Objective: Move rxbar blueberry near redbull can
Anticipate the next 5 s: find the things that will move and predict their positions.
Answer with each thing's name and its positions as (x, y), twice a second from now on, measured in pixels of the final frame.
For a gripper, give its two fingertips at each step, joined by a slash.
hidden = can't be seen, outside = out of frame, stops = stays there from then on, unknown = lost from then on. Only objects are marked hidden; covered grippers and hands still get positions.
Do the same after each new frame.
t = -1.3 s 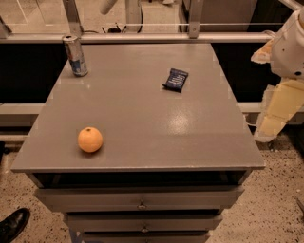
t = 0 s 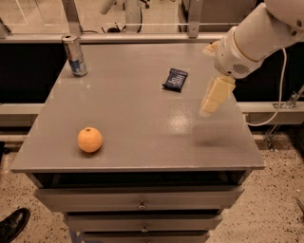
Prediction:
dark blue rxbar blueberry: (176, 80) (176, 80) (176, 80) (176, 80) (175, 80) (167, 74) (160, 69) (154, 67) (146, 61) (134, 48) (122, 40)
robot gripper: (204, 114)/(204, 51) (188, 105)/(196, 53) (171, 96)/(188, 56) (168, 92)/(182, 65) (166, 86)/(171, 77) (160, 75)/(162, 68) (154, 64)/(154, 59) (150, 57)/(149, 53) (142, 48)/(141, 44) (131, 34)/(129, 31) (117, 27)/(115, 23)

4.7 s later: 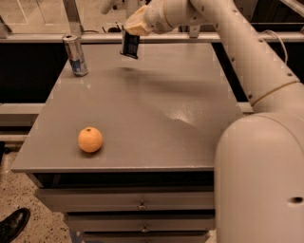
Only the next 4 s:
dark blue rxbar blueberry: (130, 44) (118, 42) (108, 50) (105, 56) (101, 61) (96, 67) (94, 70) (94, 75) (93, 79)
robot gripper: (126, 30)/(125, 26) (113, 30)/(112, 26) (103, 39)/(102, 35) (98, 47)/(97, 43) (94, 55)/(93, 51) (86, 62)/(86, 58) (83, 69)/(82, 64) (93, 77)/(95, 50) (103, 84)/(107, 36)

